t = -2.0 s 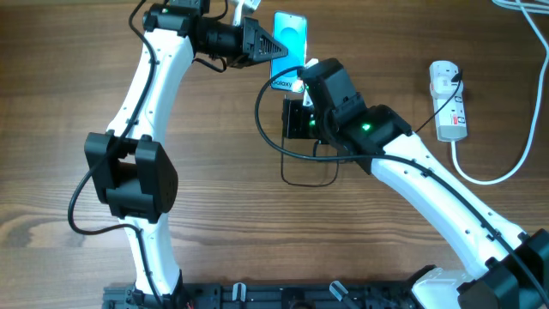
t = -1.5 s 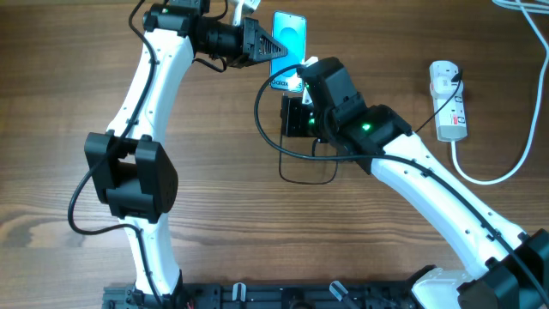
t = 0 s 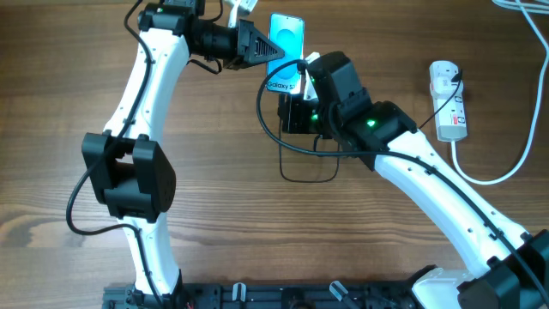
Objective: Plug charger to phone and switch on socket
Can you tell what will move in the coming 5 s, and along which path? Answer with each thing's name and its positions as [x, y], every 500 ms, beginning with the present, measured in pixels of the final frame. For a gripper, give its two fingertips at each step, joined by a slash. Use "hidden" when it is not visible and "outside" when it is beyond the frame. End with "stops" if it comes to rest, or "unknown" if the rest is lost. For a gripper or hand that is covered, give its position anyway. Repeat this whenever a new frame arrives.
blue Galaxy smartphone: [285, 53] [283, 96] [285, 116] [286, 121] [283, 123] stops
black charger cable: [341, 138] [344, 150] [346, 156] stops
robot's left gripper: [283, 56]/[283, 55] [265, 94]/[266, 93] [285, 120]/[286, 120] [283, 121]/[288, 119] [264, 128]/[291, 122] [204, 97]/[247, 91] stops
robot's right gripper: [281, 108]/[283, 108] [299, 132]/[339, 141] [310, 140]/[351, 148] [310, 142]/[351, 150] [323, 148]/[367, 155] [476, 83]/[515, 118] [495, 95]/[527, 125] [471, 101]/[500, 129] [467, 99]/[494, 128] [462, 98]/[487, 127] [461, 98]/[486, 127]

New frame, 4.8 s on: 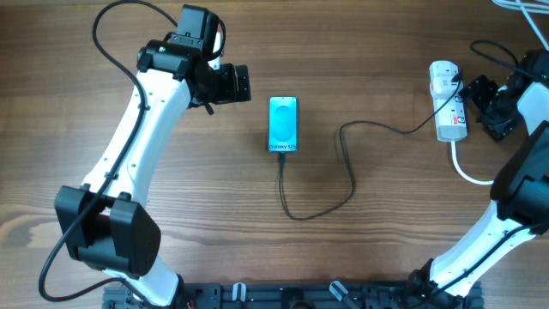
robot's right gripper: [461, 98]/[486, 127] [460, 99]/[485, 128] [460, 104]/[487, 135] [429, 117]/[468, 145] [393, 181]/[431, 204] [393, 183]/[431, 206] [393, 178]/[432, 199] [393, 176]/[432, 197] [399, 170]/[442, 174] [391, 158]/[438, 151] [392, 157]/[439, 154]

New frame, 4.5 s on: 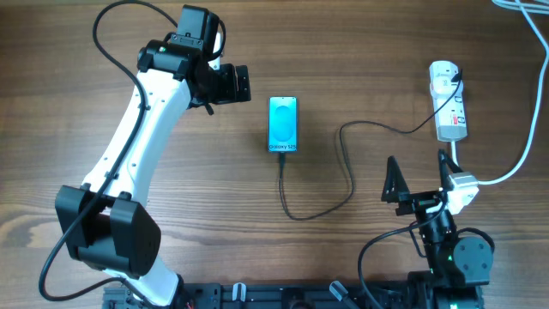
robot's left gripper: [203, 98]/[246, 92] [203, 98]/[246, 92] [203, 98]/[246, 92] [203, 98]/[246, 92] [204, 98]/[247, 93] [199, 133]/[243, 131] [186, 160]/[228, 165] [179, 169]/[221, 179] [162, 162]/[204, 167] [142, 164]/[188, 164] [142, 164]/[188, 164]

